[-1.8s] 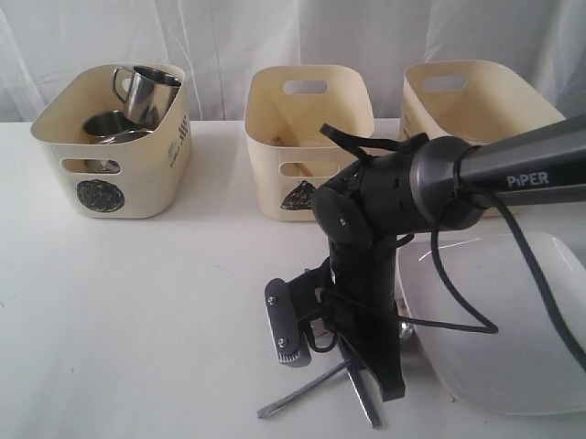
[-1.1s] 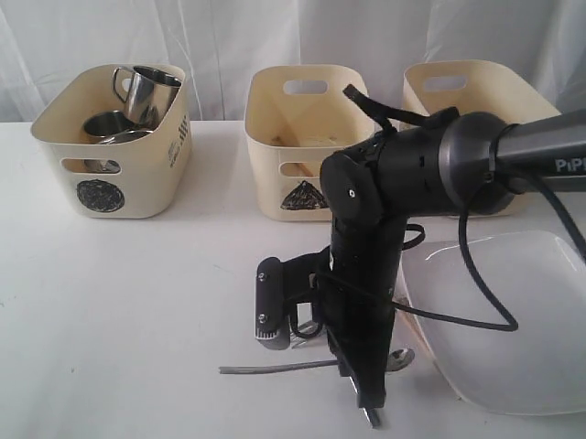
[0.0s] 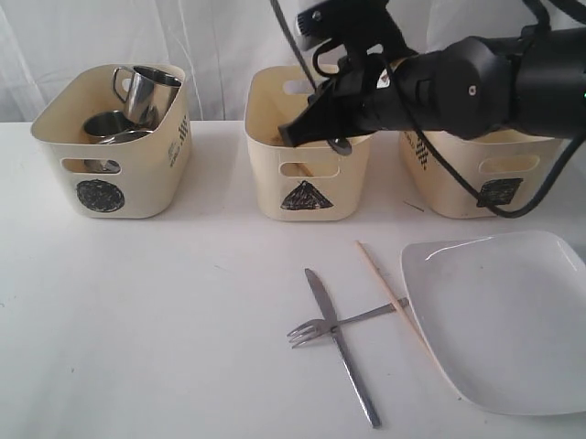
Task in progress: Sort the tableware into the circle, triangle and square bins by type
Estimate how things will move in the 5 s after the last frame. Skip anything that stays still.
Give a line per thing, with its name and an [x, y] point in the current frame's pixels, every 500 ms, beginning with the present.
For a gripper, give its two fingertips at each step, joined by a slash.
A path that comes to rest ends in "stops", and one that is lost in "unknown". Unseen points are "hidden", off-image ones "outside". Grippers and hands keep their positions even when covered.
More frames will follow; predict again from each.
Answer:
metal spoon: [310, 80] [307, 57] [312, 55] [313, 76] [307, 123] hidden hidden hidden hidden hidden hidden
robot's right gripper: [315, 109]/[319, 107] [315, 76]/[319, 74] [320, 84]/[324, 83] [317, 106]/[320, 104] [310, 121]/[325, 115] [314, 134]/[332, 126] [340, 249]/[355, 235] [361, 288]/[374, 271] [362, 267]/[394, 251] [359, 291]/[392, 277] [361, 286]/[394, 274]

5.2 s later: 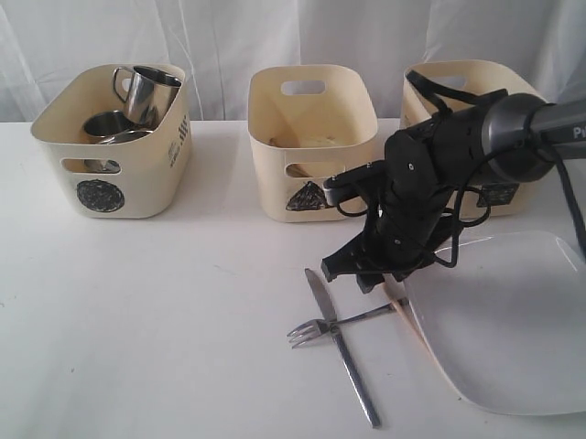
wooden chopstick: [407, 319] [407, 319] [407, 319] [407, 319] [407, 319] [407, 319] [407, 319] [400, 311] [383, 289] [331, 143] [360, 58]
robot's right gripper: [362, 287]/[395, 275] [362, 289]/[395, 277] [362, 292]/[395, 280] [362, 293]/[396, 284] [362, 293]/[396, 285] [358, 287]/[392, 279] [357, 294]/[391, 286] [367, 293]/[386, 288] [367, 274]/[373, 272] [313, 122]/[320, 119] outside

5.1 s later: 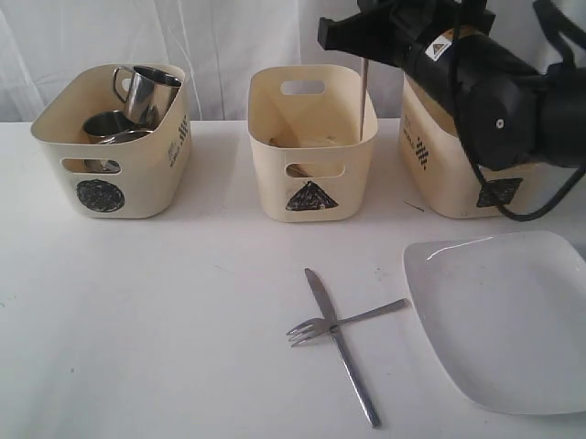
wooden chopstick: [366, 41] [344, 27] [329, 73] [323, 108] [317, 143] [314, 164] stops
robot's right gripper: outside outside [318, 39]/[327, 37] [309, 83]/[331, 78] [343, 231]/[358, 213] [334, 317]/[343, 293] [354, 324]/[354, 279] [360, 340]/[350, 296] [358, 341]/[347, 301] [362, 346]/[352, 314] [356, 339]/[354, 332]

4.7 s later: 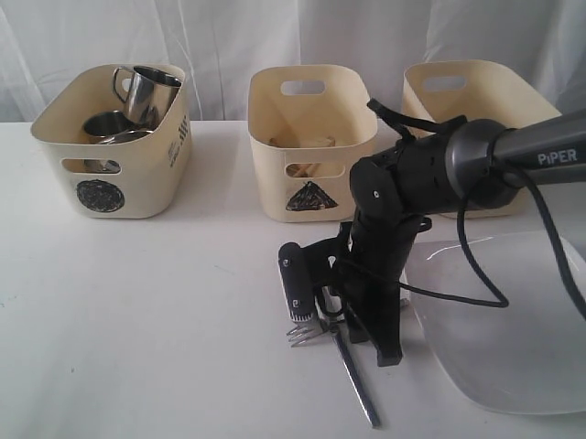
metal fork: [343, 323] [336, 325] [300, 297] [294, 209] [312, 68] [313, 51] [299, 69] hidden hidden [305, 152] [305, 152]
metal table knife: [342, 346] [338, 347] [330, 351] stops
robot's right gripper: [361, 349]/[352, 316] [348, 337]/[347, 333] [303, 313]/[305, 310] [286, 219]/[289, 216] [316, 71]/[320, 69] [315, 66]/[318, 64] [298, 83]/[301, 81] [288, 100]/[311, 88] [285, 142]/[308, 126] [333, 289]/[355, 270] [319, 364]/[340, 335]

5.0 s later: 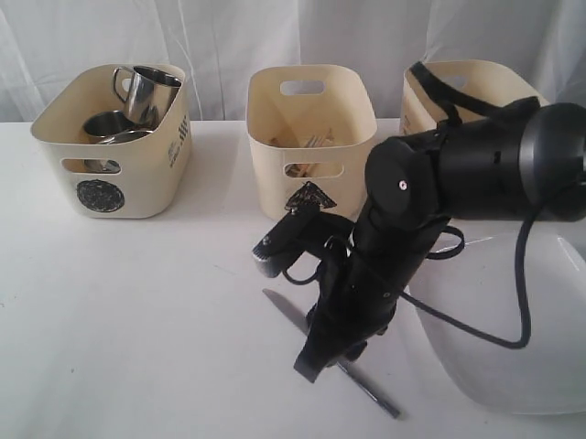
metal table knife: [330, 351] [330, 351] [330, 351] [330, 351] [330, 351] [330, 351] [326, 349] [307, 340] [285, 316] [262, 247] [282, 206]
robot's right gripper: [321, 358]/[342, 329] [329, 362]/[350, 332] [336, 367]/[359, 339] [331, 373]/[354, 345] [337, 391]/[359, 361] [337, 397]/[360, 368] [338, 396]/[360, 369] [344, 391]/[352, 382] [307, 354]/[316, 345] [281, 294]/[291, 287] [302, 257]/[312, 252]

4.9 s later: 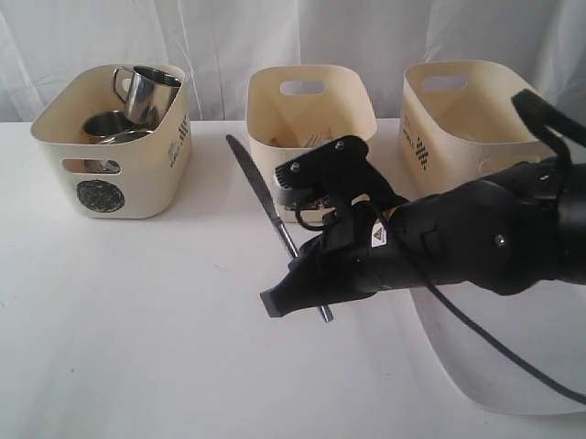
metal table knife: [279, 226] [292, 126] [297, 54] [303, 41] [310, 117] [313, 155] stops
robot's right gripper: [295, 275]/[305, 269] [334, 150]/[344, 145] [304, 101]/[313, 97] [312, 75]/[321, 71] [310, 108]/[326, 101] [309, 101]/[334, 90] [352, 172]/[378, 158] [400, 255]/[428, 238] [439, 338]/[469, 320] [477, 322]/[514, 310] [537, 343]/[578, 340]

